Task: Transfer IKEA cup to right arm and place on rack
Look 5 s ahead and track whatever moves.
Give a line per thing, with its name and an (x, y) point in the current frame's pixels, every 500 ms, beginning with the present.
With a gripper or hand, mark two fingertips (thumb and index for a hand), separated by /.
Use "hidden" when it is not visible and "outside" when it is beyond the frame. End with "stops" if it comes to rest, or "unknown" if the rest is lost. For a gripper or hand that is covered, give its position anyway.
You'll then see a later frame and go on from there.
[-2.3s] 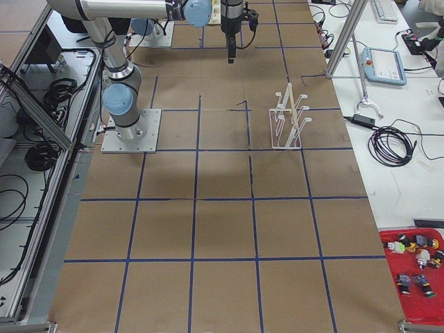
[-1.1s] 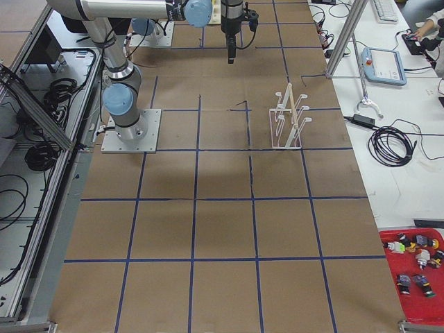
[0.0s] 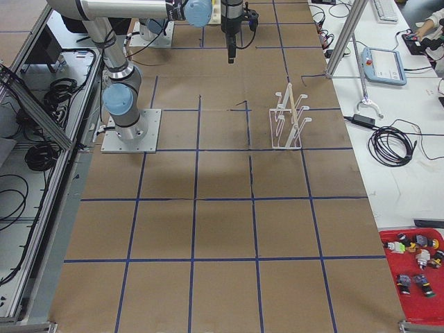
operator's hand: (415, 37)/(409, 36) (415, 37)/(409, 36) (415, 37)/(409, 36) (415, 37)/(409, 36) (415, 37)/(409, 36) (415, 37)/(409, 36) (415, 37)/(409, 36) (415, 37)/(409, 36) (421, 37)/(416, 36) (428, 36)/(424, 35) (434, 34)/(431, 32)
robot's left gripper: outside outside (230, 2)/(231, 8) (231, 6)/(232, 12) (233, 9)/(234, 16) (233, 12)/(233, 16) (231, 14)/(231, 14) outside outside outside outside

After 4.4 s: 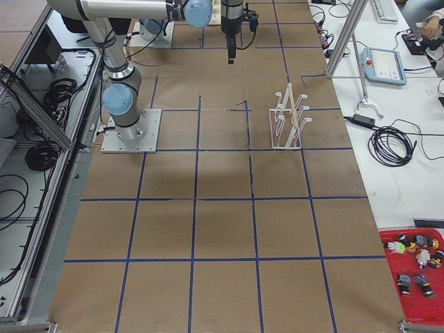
light blue cup: hidden hidden hidden (270, 10) (266, 15) (259, 24) (254, 29) (254, 28) (253, 27) (253, 29) (253, 32)
operator's hand: (427, 37)/(423, 36) (433, 34)/(429, 33) (438, 32)/(436, 29) outside outside outside (434, 59)/(431, 62) stops
robot's left gripper: outside outside outside (264, 4)/(264, 4) (260, 11)/(260, 11) (252, 19)/(252, 20) (245, 25)/(245, 25) (246, 25)/(245, 25) (245, 26)/(245, 26) (245, 29)/(245, 29) (245, 30)/(244, 30)
robot's right gripper: (230, 50)/(231, 63) (230, 50)/(231, 64) (232, 50)/(233, 64) (261, 39)/(259, 56) (269, 27)/(262, 47) (266, 20)/(256, 40) (262, 28)/(251, 45) (260, 32)/(249, 48) (257, 32)/(246, 47) (257, 28)/(246, 44) (259, 26)/(248, 42)

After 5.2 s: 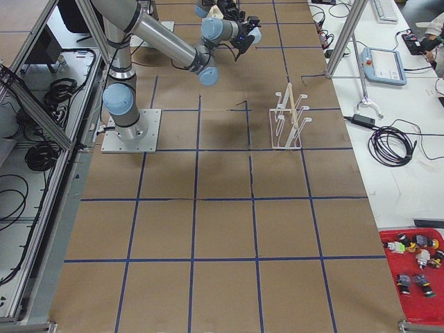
light blue cup: (253, 33) (254, 33) (254, 33) (256, 33) (258, 34) (261, 34) (272, 41) (290, 52) (303, 67) (314, 79) (316, 84)
robot's left gripper: (245, 30)/(244, 30) (245, 30)/(244, 30) (245, 29)/(244, 29) (245, 28)/(244, 29) (248, 26)/(240, 28) (251, 18)/(238, 20) (256, 6)/(246, 8) (259, 6)/(257, 9) (251, 1)/(252, 8) outside outside
robot's right gripper: (260, 27)/(249, 42) (262, 28)/(250, 43) (261, 28)/(251, 42) (261, 30)/(253, 40) (261, 29)/(253, 40) (263, 28)/(256, 39) (279, 34)/(272, 47) (295, 46)/(295, 61) (312, 61)/(315, 73) (321, 72)/(325, 83) (322, 77)/(325, 87)

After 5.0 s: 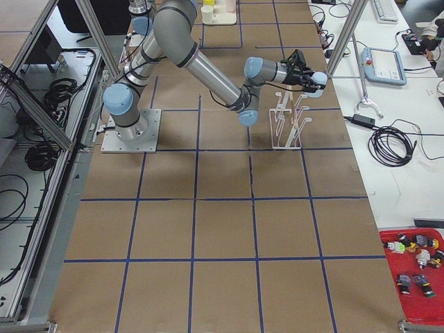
light blue cup: (316, 84) (312, 86) (308, 92) (305, 100) stops
robot's left gripper: outside outside outside outside (204, 0)/(204, 8) (205, 6)/(205, 13) (206, 10)/(206, 17) (207, 12)/(207, 18) (209, 13)/(209, 13) outside outside
robot's right gripper: (322, 77)/(326, 87) (317, 79)/(321, 89) (314, 81)/(318, 91) (313, 83)/(316, 93) (310, 81)/(315, 95) (312, 75)/(317, 90) (310, 55)/(317, 69) (303, 33)/(308, 51) (294, 22)/(294, 43) (292, 20)/(286, 41) (291, 20)/(283, 38)

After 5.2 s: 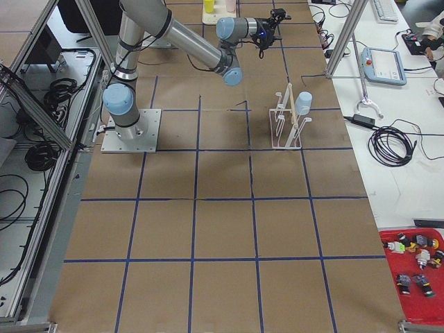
cream white cup: hidden hidden hidden (276, 2) (273, 12) (269, 22) (267, 28) stops
robot's left gripper: outside outside outside (269, 2)/(268, 2) (260, 8)/(259, 9) (258, 21)/(257, 21) stops
robot's right gripper: (291, 20)/(282, 38) (290, 20)/(282, 38) (290, 20)/(282, 38) (290, 20)/(282, 38) (288, 24)/(279, 42) (280, 26)/(271, 42) (278, 23)/(269, 40) (277, 24)/(269, 40) (276, 21)/(268, 38) stops

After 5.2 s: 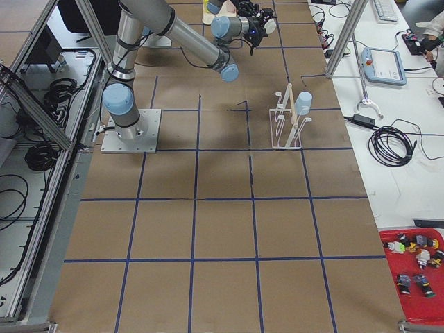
cream white cup: (268, 25) (268, 25) (268, 24) (267, 23) (267, 21) (272, 25) (280, 31) (287, 37) (295, 52) (305, 72) (315, 92)
robot's left gripper: (260, 23)/(260, 23) (260, 22)/(260, 22) (261, 21)/(260, 21) (263, 19)/(257, 21) (264, 18)/(254, 19) (265, 5)/(253, 6) outside outside (271, 5)/(272, 10) (254, 0)/(257, 8) outside
robot's right gripper: (277, 18)/(268, 35) (277, 19)/(269, 34) (277, 19)/(270, 31) (277, 18)/(271, 30) (276, 16)/(271, 27) (276, 15)/(271, 26) (284, 18)/(279, 29) (295, 29)/(292, 42) (304, 40)/(305, 54) (317, 61)/(320, 72) (326, 84)/(328, 95)

